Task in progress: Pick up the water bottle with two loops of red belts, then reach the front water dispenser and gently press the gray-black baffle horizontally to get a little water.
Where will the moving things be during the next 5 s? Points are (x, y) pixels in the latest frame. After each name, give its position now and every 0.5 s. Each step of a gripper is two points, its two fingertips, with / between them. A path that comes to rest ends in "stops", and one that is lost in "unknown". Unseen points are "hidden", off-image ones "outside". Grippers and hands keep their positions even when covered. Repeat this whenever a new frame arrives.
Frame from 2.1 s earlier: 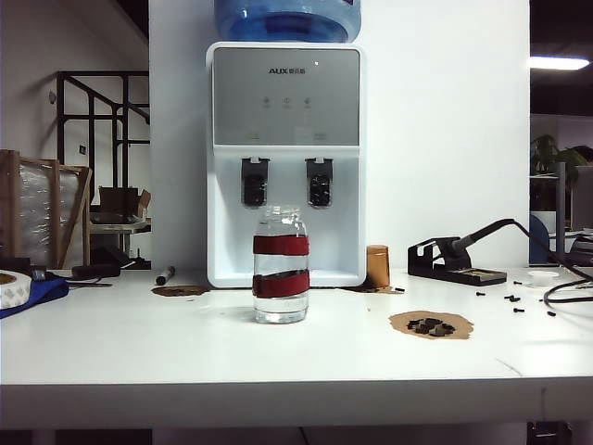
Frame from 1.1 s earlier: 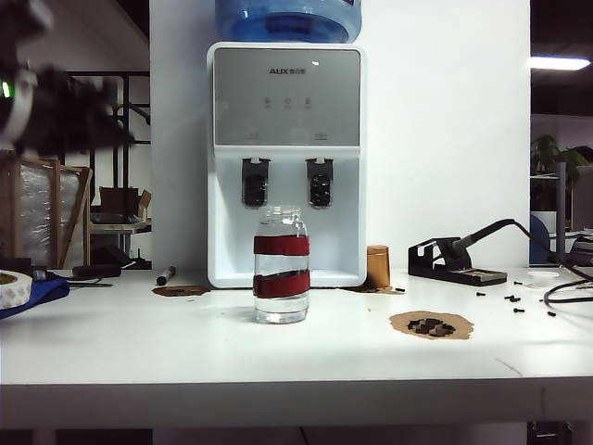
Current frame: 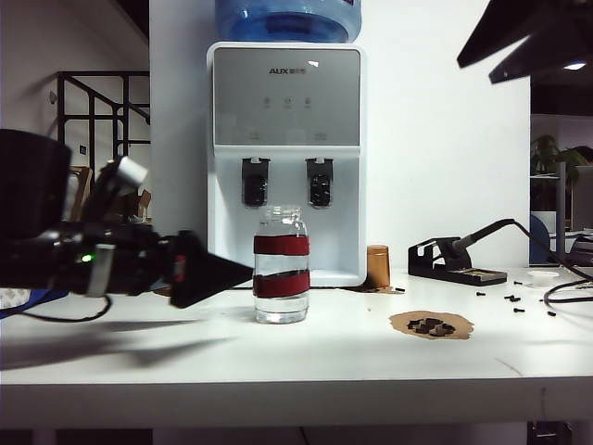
clear bottle with two red bands: (281, 266) (281, 266) (286, 266) (293, 265) (288, 265) (281, 259) (269, 237) (256, 211) (251, 204) stops
robot's left gripper: (222, 268)/(255, 274) (243, 267)/(282, 273) (258, 277)/(298, 283) (286, 269)/(329, 276) (281, 299)/(325, 307) (287, 294)/(318, 300) (274, 268)/(306, 270) (248, 238)/(280, 238) (245, 233)/(277, 233) stops
robot's right gripper: (457, 63)/(490, 82) (447, 78)/(480, 93) (444, 69)/(476, 84) (426, 78)/(455, 96) (425, 77)/(454, 95) (423, 74)/(451, 93) (422, 69)/(451, 88) (420, 61)/(448, 80) (417, 54)/(444, 74) stops

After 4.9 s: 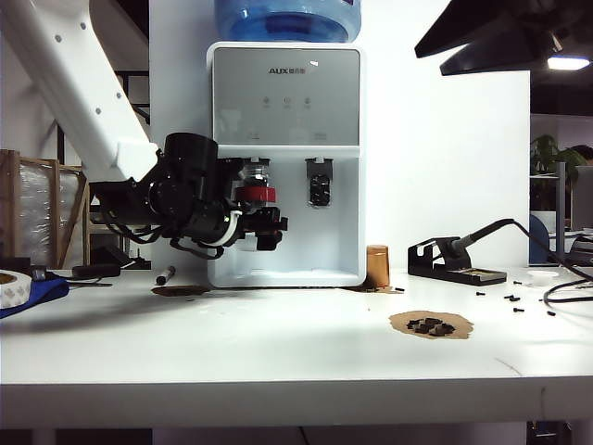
clear bottle with two red bands: (255, 206) (252, 202) (252, 203) (251, 203) (246, 199) (232, 197) (246, 205) (263, 213) (293, 237) (283, 270) (283, 272)
robot's left gripper: (250, 234)/(281, 235) (245, 232)/(276, 232) (245, 233)/(276, 233) (246, 234)/(276, 234) (243, 230)/(273, 228) (232, 227)/(264, 225) (252, 230)/(285, 227) (274, 251)/(308, 251) (299, 276)/(335, 281) (287, 305)/(323, 314) (283, 306)/(320, 316)
robot's right gripper: (415, 51)/(441, 72) (415, 51)/(441, 72) (415, 51)/(441, 71) (415, 51)/(441, 71) (415, 52)/(441, 73) (419, 43)/(446, 65) (426, 54)/(455, 74) (429, 57)/(458, 77) (430, 63)/(460, 82) stops

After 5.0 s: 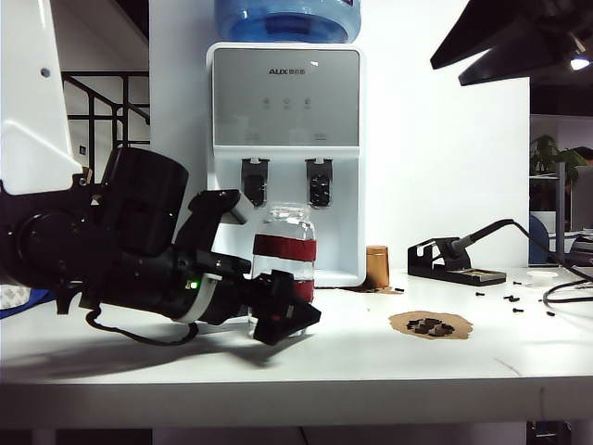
clear bottle with two red bands: (283, 272) (263, 267) (255, 267) (266, 275) stops
robot's left gripper: (283, 306)/(321, 317) (267, 291)/(313, 300) (262, 294)/(308, 299) (261, 303)/(308, 311) (227, 323)/(270, 340) (125, 272)/(127, 273) (13, 82)/(15, 82) outside outside outside outside
robot's right gripper: (430, 63)/(460, 82) (430, 62)/(460, 82) (430, 62)/(459, 82) (430, 61)/(460, 81) (430, 60)/(460, 80) (419, 20)/(443, 51) outside outside outside outside outside

